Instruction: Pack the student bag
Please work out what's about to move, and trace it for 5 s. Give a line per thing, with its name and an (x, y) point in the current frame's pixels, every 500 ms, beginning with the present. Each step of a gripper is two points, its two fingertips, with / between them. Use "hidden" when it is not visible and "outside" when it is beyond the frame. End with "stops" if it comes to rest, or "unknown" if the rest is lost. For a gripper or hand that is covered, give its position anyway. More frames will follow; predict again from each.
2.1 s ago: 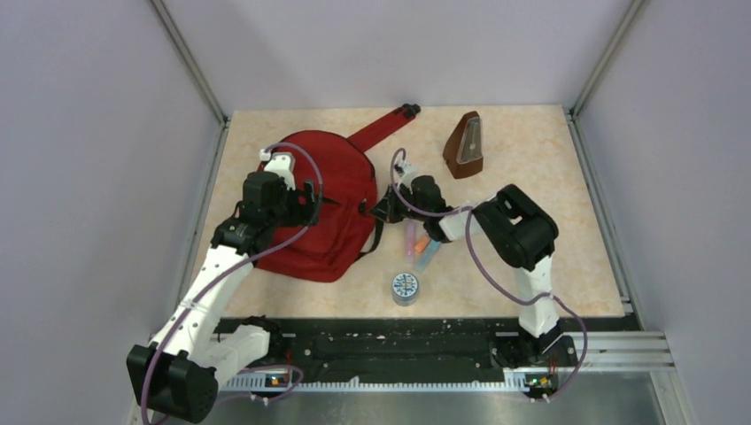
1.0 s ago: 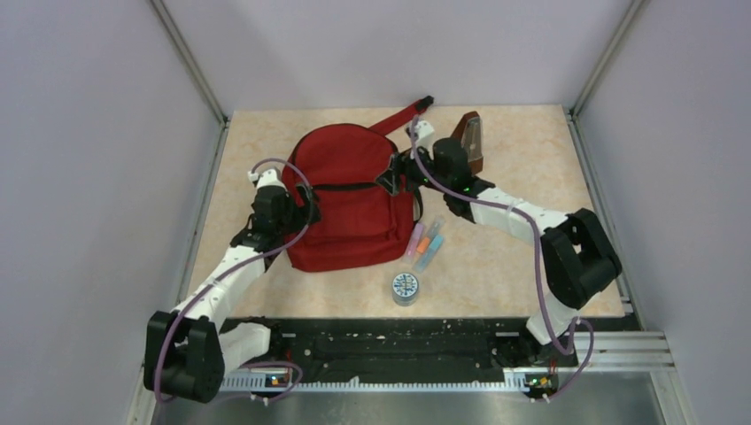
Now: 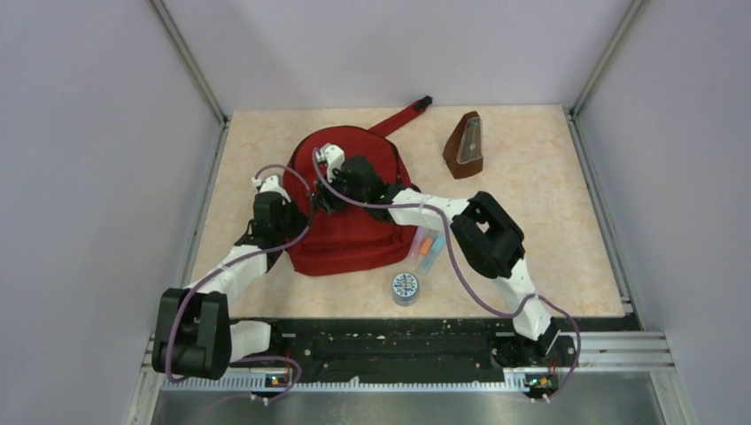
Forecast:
robot's left gripper: (309, 219)/(309, 219) (310, 224)/(310, 224) (309, 226)/(309, 226) (307, 226)/(307, 226) (303, 226)/(303, 226) (298, 228)/(298, 228) (291, 237)/(302, 231) (291, 229)/(311, 222) (313, 200)/(335, 199) (322, 198)/(346, 207) (322, 200)/(337, 206)
robot's right gripper: (314, 202)/(323, 194) (305, 213)/(310, 208) (312, 212)/(312, 211) (332, 204)/(332, 204) (361, 198)/(361, 198) (391, 189)/(396, 187) (404, 209)/(431, 201) (434, 226)/(458, 223) (425, 215)/(445, 213) (424, 219)/(443, 216) (426, 222)/(440, 220)

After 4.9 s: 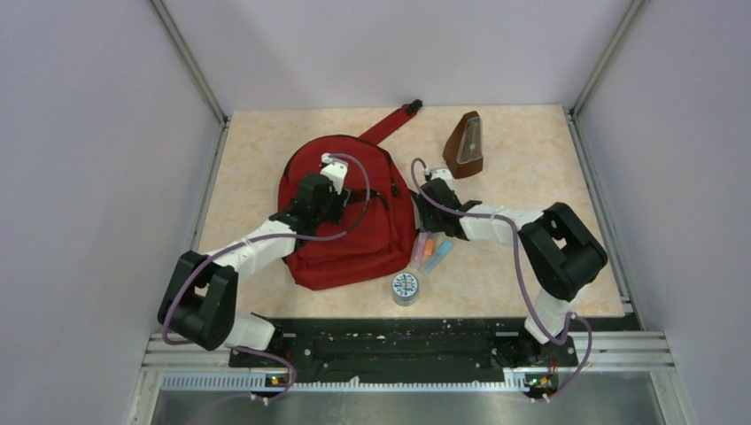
orange highlighter: (432, 241) (433, 240) (432, 234) (432, 238) (432, 238) (432, 238) (432, 238) (430, 234) (420, 206) (380, 187) (351, 175)
robot's left gripper: (320, 199)/(339, 207) (329, 202)/(329, 202) (315, 202)/(333, 209) (312, 189)/(332, 201) (317, 201)/(334, 213) (321, 208)/(332, 215) (329, 211)/(333, 214) (331, 214)/(332, 214) stops
robot's right gripper: (425, 222)/(441, 220) (428, 220)/(435, 220) (428, 212)/(435, 211) (426, 216)/(433, 215) (426, 216)/(432, 215) (425, 216)/(432, 215) (425, 215)/(432, 215) (426, 217)/(433, 216) (422, 189)/(429, 188) (372, 158)/(378, 157) (339, 153)/(345, 152)

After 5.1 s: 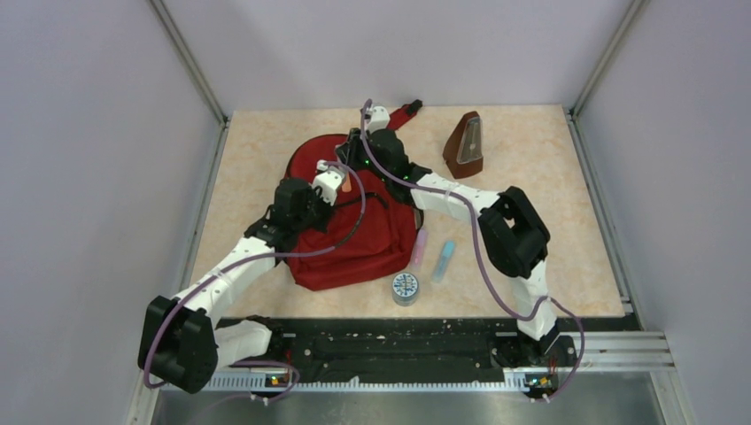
orange highlighter: (345, 173) (344, 188) hidden hidden hidden hidden hidden hidden hidden hidden hidden
blue highlighter: (444, 262) (444, 262) (444, 262) (444, 262) (444, 262) (444, 262) (442, 262) (441, 263) (437, 254) (414, 207) (357, 176)
robot's right gripper: (336, 151)/(342, 150) (337, 189)/(342, 187) (339, 207)/(344, 204) (344, 198)/(362, 187) (415, 209)/(440, 205) (437, 246)/(459, 245) (437, 254)/(459, 253) (426, 246)/(443, 245) (435, 244)/(441, 244) (407, 181)/(413, 180) (350, 157)/(355, 156)

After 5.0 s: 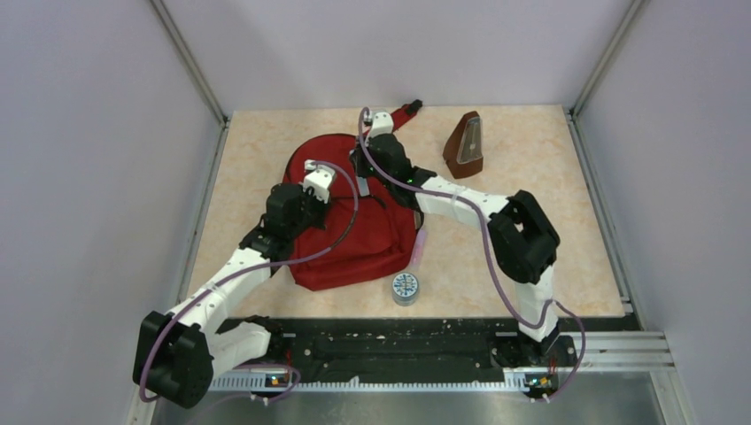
blue highlighter: (359, 176) (343, 179) (341, 188) hidden hidden hidden hidden hidden hidden hidden hidden
pink highlighter: (419, 248) (419, 248) (419, 248) (420, 250) (420, 250) (420, 250) (421, 250) (423, 250) (425, 250) (428, 248) (428, 230)
robot's right gripper: (351, 158)/(357, 156) (332, 166)/(337, 165) (340, 201)/(345, 199) (339, 208)/(349, 203) (358, 193)/(379, 183) (425, 212)/(447, 210) (424, 235)/(443, 233) (416, 241)/(435, 237) (419, 243)/(429, 241) (424, 243)/(430, 241) (423, 217)/(429, 215)

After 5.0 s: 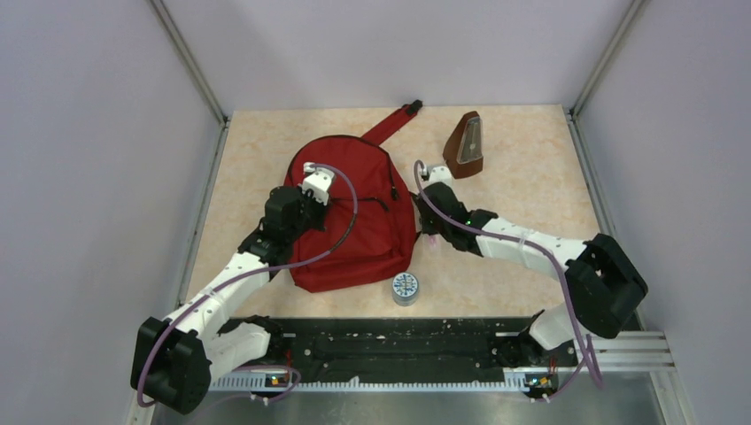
pink highlighter: (428, 230) (370, 174) (340, 178) (347, 202) (350, 205) hidden hidden hidden hidden hidden hidden
round blue-and-white patterned tub: (405, 288) (405, 288) (405, 288) (405, 288) (405, 288) (405, 288) (405, 288) (405, 288) hidden hidden (375, 187)
robot's right gripper: (423, 218)/(430, 217) (364, 163)/(370, 162) (331, 173)/(336, 171) (340, 210)/(344, 207) (343, 213)/(351, 202) (368, 206)/(384, 191) (402, 244)/(424, 230) (387, 288)/(411, 267) (390, 290)/(409, 276) (404, 242)/(425, 232) (366, 182)/(384, 174)

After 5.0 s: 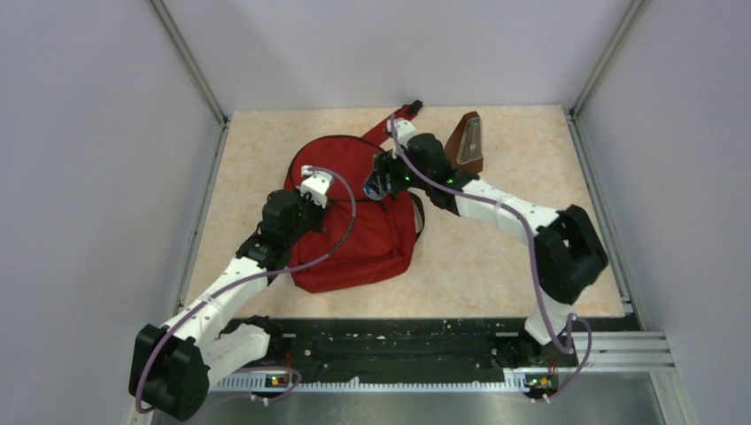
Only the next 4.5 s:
red backpack: (350, 214) (350, 214) (350, 214) (350, 214) (350, 214) (350, 214) (350, 214) (349, 214) (352, 219) (363, 230)
round blue-and-white patterned tub: (375, 187) (349, 194) (347, 197) (350, 200) (350, 201) (351, 205) (352, 207) (351, 206) (353, 210) (366, 224)
robot's left gripper: (330, 203)/(330, 203) (332, 205)/(332, 205) (334, 208)/(334, 208) (334, 207)/(334, 207) (334, 206)/(334, 206) (334, 207)/(334, 207) (323, 204)/(347, 214) (289, 230)/(319, 223) (293, 237)/(313, 229) (301, 209)/(318, 204)
robot's right gripper: (367, 183)/(385, 174) (336, 204)/(342, 192) (338, 215)/(341, 205) (346, 199)/(354, 185) (345, 188)/(349, 183) (334, 214)/(337, 207) (361, 181)/(377, 168) (377, 159)/(399, 151) (401, 181)/(401, 180) (424, 223)/(425, 223)

